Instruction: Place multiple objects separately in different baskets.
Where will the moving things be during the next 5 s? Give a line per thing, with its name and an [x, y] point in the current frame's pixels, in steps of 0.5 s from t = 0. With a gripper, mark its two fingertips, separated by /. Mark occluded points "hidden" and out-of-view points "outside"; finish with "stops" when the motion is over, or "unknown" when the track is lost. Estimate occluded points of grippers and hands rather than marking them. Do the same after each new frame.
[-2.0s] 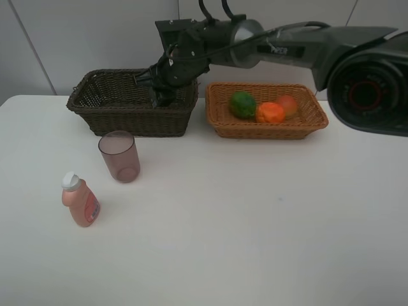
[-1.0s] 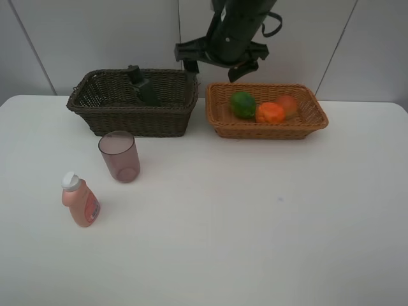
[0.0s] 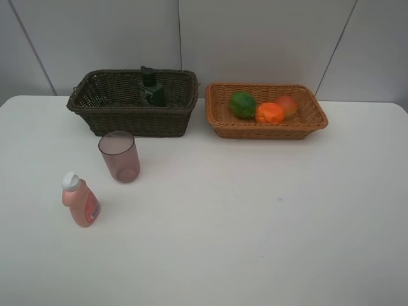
left gripper: outside outside outside outside outside outside outside outside [19, 166]/[73, 175] [49, 179]/[95, 188] [63, 187]/[107, 195]

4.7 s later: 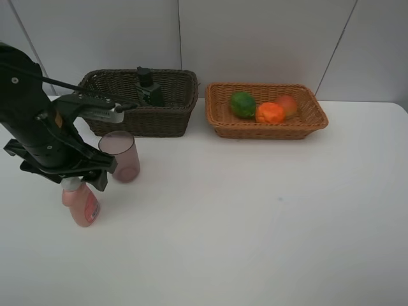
pink bottle with white cap: [81, 200] [81, 200] [83, 201] [85, 201] [85, 199] [72, 185] [75, 155] [87, 120] [99, 85] [109, 81] [119, 91]
left gripper: [59, 183]/[103, 191] [67, 189]/[110, 197] [70, 190]/[106, 198] [74, 192]/[102, 198] [73, 190]/[100, 196] [59, 175]/[88, 180] [63, 145]/[90, 150] [77, 111]/[100, 116] [90, 77]/[110, 81] [99, 72]/[117, 76] [106, 81]/[124, 85]

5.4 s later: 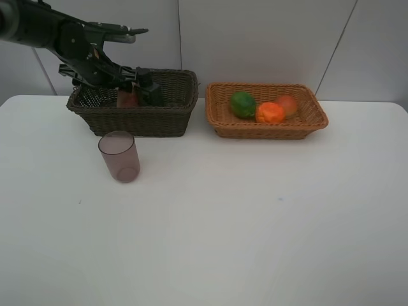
translucent mauve cup: [119, 157] [119, 157] [119, 157] [119, 157] [120, 157] [121, 158] [119, 159] [117, 159] [110, 151] [92, 117] [73, 82]
left gripper: [112, 89]/[129, 92] [90, 82]/[122, 90] [82, 107]/[123, 120] [72, 138]/[115, 148] [72, 145]/[115, 151] [84, 156]/[124, 159] [92, 162]/[122, 164] [98, 164]/[116, 166] [98, 158]/[106, 159] [79, 123]/[88, 125] [61, 88]/[71, 91]

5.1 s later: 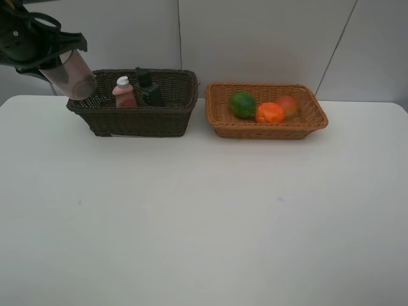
translucent mauve cup: [69, 74] [69, 59] [87, 78] [94, 89] [98, 95] [99, 99] stops
left gripper: [56, 80]/[66, 83] [57, 62]/[65, 65] [77, 79]/[84, 82] [76, 84]/[93, 84] [64, 79]/[93, 78] [29, 65]/[71, 64] [2, 57]/[50, 54] outside outside outside outside

